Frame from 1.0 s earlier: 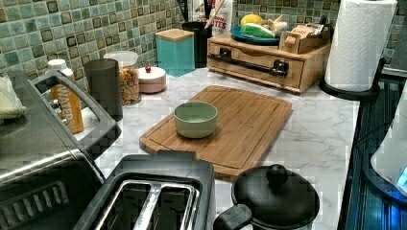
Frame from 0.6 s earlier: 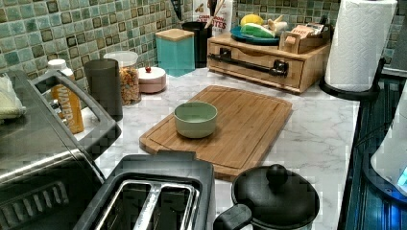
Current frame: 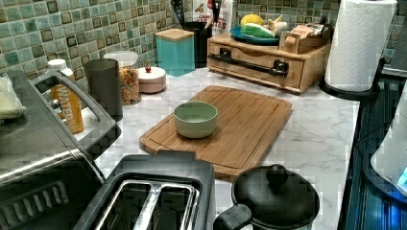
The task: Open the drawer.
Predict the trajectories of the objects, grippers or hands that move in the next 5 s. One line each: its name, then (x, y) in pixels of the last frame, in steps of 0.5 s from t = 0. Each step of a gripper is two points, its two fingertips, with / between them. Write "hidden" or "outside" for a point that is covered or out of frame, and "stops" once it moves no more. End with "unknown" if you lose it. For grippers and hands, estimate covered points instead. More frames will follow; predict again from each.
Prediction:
black robot gripper: (183, 29)/(216, 22) (193, 41)/(218, 33) (201, 39)/(223, 29) (211, 39)/(230, 28) (221, 49)/(239, 37) (231, 58)/(248, 46) (231, 70)/(249, 57) (227, 78)/(245, 65) (228, 85)/(245, 72) (224, 85)/(242, 72) (216, 89)/(235, 76)

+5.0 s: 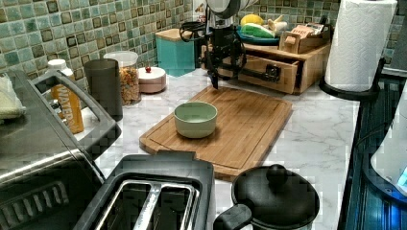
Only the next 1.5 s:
wooden drawer with black handle: (261, 61) (252, 67) (244, 71) (242, 72)
black robot gripper: (216, 89)/(235, 76) (201, 96)/(222, 83) (190, 102)/(212, 88) (186, 102)/(209, 90)

